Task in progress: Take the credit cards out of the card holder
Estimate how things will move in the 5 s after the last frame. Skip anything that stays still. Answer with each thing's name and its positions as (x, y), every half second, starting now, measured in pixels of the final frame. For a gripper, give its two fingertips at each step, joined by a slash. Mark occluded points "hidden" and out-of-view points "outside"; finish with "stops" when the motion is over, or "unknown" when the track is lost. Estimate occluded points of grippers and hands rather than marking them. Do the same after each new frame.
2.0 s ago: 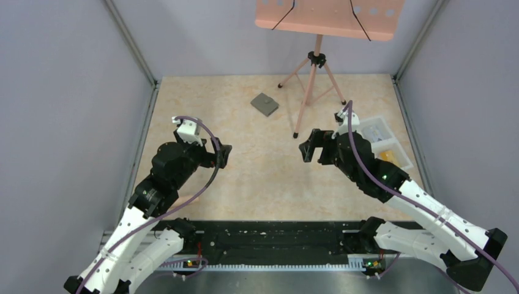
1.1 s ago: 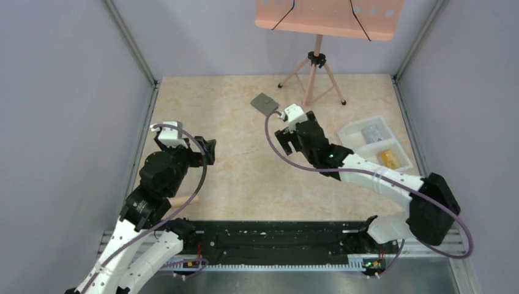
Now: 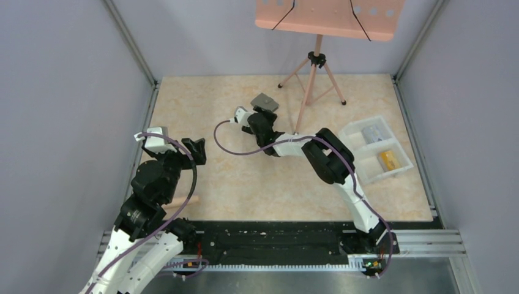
grey card holder: (264, 104) (264, 104) (264, 104) (264, 104) hidden hidden hidden (257, 126) (255, 156) (262, 184) (266, 190)
robot's left gripper: (178, 141)/(203, 138) (178, 141)/(203, 138) (177, 141)/(202, 138) (177, 141)/(202, 138) (178, 141)/(202, 138) (178, 141)/(202, 138) (177, 141)/(201, 138) (175, 142)/(199, 139) (175, 142)/(199, 139) (186, 145)/(209, 142) (224, 164)/(239, 163)
robot's right gripper: (261, 123)/(268, 111) (270, 115)/(272, 112) (263, 117)/(263, 117) (258, 108)/(263, 102) (253, 107)/(264, 97) (255, 110)/(265, 102) (258, 115)/(262, 112) (256, 135)/(260, 132) (253, 164)/(257, 162) (262, 191)/(266, 190) (269, 191)/(277, 189)

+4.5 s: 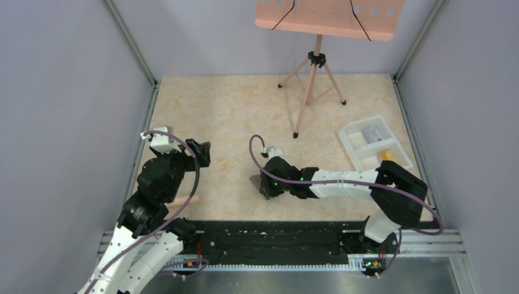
grey card holder: (262, 184) (266, 190) (270, 196) (272, 200) (271, 198) (270, 196) (262, 198) (264, 198) (267, 198) (270, 198) (272, 198)
robot's left gripper: (186, 145)/(208, 142) (223, 164)/(239, 163) (235, 180)/(248, 177) (237, 184)/(249, 181) (242, 187)/(253, 183) (248, 190)/(261, 188) (252, 192)/(264, 191) (250, 191)/(262, 189) (250, 192)/(260, 191) (254, 193)/(262, 192) (257, 192)/(263, 192)
robot's right gripper: (261, 191)/(265, 189) (269, 191)/(277, 189) (272, 196)/(279, 194) (275, 196)/(276, 195) (279, 195)/(279, 195) (278, 187)/(278, 187) (278, 186)/(279, 186) (297, 192)/(297, 192) (308, 196)/(308, 196) (310, 194)/(310, 194) (303, 188)/(310, 189)

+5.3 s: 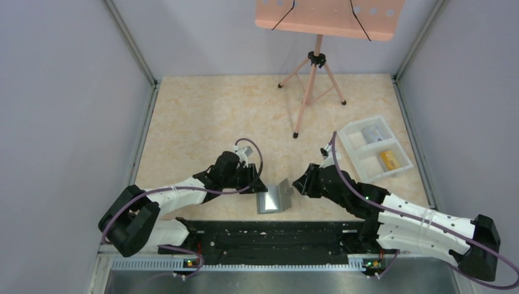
robot's left gripper: (262, 190)/(267, 189) (270, 190)/(274, 190) (281, 189)/(285, 189) (286, 187)/(291, 186) (287, 186)/(292, 185) (283, 176)/(290, 175) (263, 183)/(269, 183) (277, 192)/(280, 192) (293, 189)/(296, 189) (294, 189)/(298, 189) (252, 163)/(260, 161)
robot's right gripper: (294, 182)/(299, 183) (288, 180)/(293, 180) (292, 182)/(296, 181) (281, 198)/(284, 197) (278, 199)/(283, 199) (288, 199)/(292, 199) (296, 202)/(299, 202) (296, 201)/(300, 201) (288, 196)/(290, 196) (279, 201)/(282, 200) (264, 197)/(278, 194)

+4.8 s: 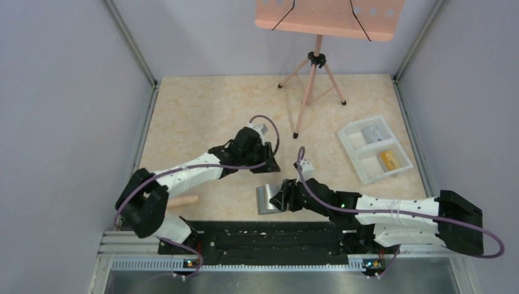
grey card holder: (276, 198) (277, 199) (279, 199) (287, 200) (290, 200) stops
gold credit card: hidden hidden (275, 199) (281, 200) (285, 201) stops
robot's left gripper: (273, 170)/(279, 169) (240, 176)/(246, 174) (248, 189)/(254, 187) (262, 192)/(266, 190) (280, 196)/(283, 195) (296, 194)/(298, 193) (300, 194)/(303, 194) (298, 193)/(301, 193) (284, 186)/(287, 186) (278, 200)/(280, 199) (278, 200)/(280, 199)
robot's right gripper: (270, 199)/(280, 197) (264, 196)/(279, 193) (272, 195)/(281, 194) (285, 197)/(293, 196) (296, 197)/(301, 198) (298, 195)/(305, 196) (288, 197)/(292, 196) (292, 202)/(295, 202) (295, 203)/(298, 203) (292, 203)/(294, 203) (293, 201)/(294, 201)

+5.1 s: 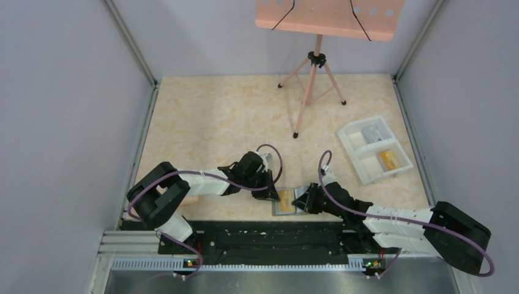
gold credit card: (286, 201) (287, 201) (290, 198) (291, 199) (297, 194) (302, 190) (299, 187) (290, 189) (285, 189) (285, 186) (286, 175)
robot's left gripper: (278, 200)/(280, 199) (278, 199)/(280, 199) (279, 198)/(281, 198) (280, 198)/(281, 197) (280, 197)/(281, 197) (279, 196)/(280, 196) (273, 192)/(279, 192) (269, 168)/(278, 170) (276, 180)/(280, 182) (282, 180)/(282, 180) (278, 161)/(278, 161)
robot's right gripper: (292, 202)/(294, 202) (294, 201)/(294, 201) (297, 198)/(297, 198) (298, 200)/(298, 200) (302, 197)/(302, 197) (307, 191)/(307, 191) (310, 181)/(310, 181) (299, 185)/(299, 185) (291, 191)/(291, 191) (290, 188)/(293, 185) (294, 183)/(299, 183)

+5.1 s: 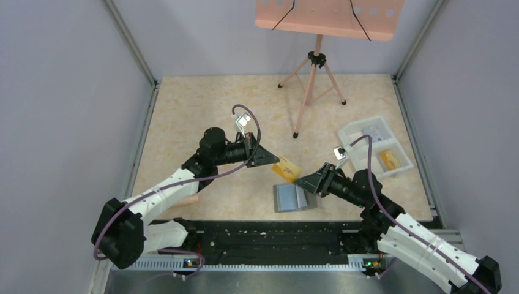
gold credit card: (286, 170) (288, 168) (300, 161) (341, 144) (367, 143) (390, 148) (394, 154) (391, 158) stops
robot's left gripper: (279, 159)/(279, 159) (280, 158)/(280, 158) (273, 162)/(282, 159) (261, 160)/(276, 159) (252, 164)/(268, 165) (244, 165)/(260, 170) (240, 165)/(257, 171) (239, 164)/(256, 170) stops
robot's right gripper: (294, 180)/(298, 180) (296, 174)/(296, 174) (301, 165)/(301, 165) (343, 143)/(343, 143) (381, 145)/(381, 145) (399, 149)/(399, 149) (398, 153)/(398, 153) (395, 157)/(395, 157) stops

